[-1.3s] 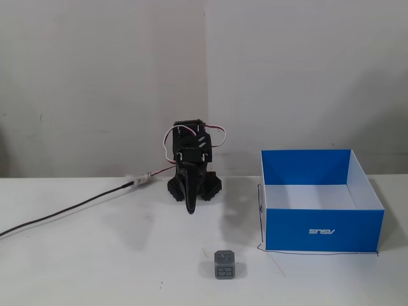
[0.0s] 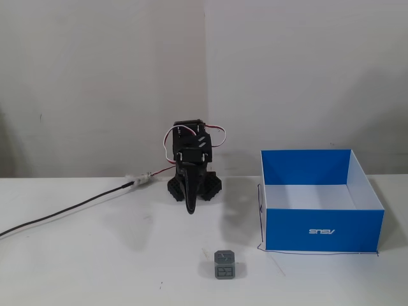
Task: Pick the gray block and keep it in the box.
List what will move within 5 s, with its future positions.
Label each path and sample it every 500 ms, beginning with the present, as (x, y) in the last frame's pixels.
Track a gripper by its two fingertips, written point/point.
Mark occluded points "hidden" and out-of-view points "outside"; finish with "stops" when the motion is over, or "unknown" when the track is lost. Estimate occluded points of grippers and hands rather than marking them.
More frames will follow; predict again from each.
gray block: (224, 265) (224, 265) (224, 265) (224, 265) (224, 265) (226, 255) (236, 207) (245, 160) (269, 139) (303, 136) (326, 169)
gripper: (194, 215)/(194, 215) (206, 186)/(206, 186) (213, 191)/(213, 191) (220, 219)/(222, 219) (222, 245)/(226, 259) (222, 262)/(225, 281) (212, 245)/(212, 253) (229, 190)/(231, 189) (268, 145)/(274, 136) (307, 147)/(314, 137) (321, 176)/(336, 168)

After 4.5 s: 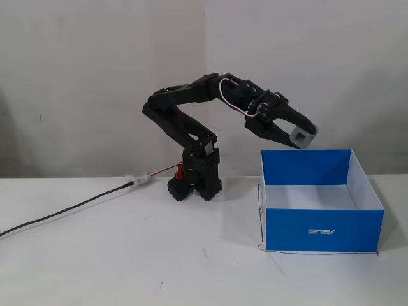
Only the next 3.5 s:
gray block: (303, 136) (326, 169) hidden hidden hidden hidden hidden hidden
gripper: (307, 147)/(314, 137) (321, 176)/(336, 168) (306, 154)/(307, 154) (220, 129)/(220, 129) (184, 193)/(184, 193) (170, 218)/(170, 218) stops

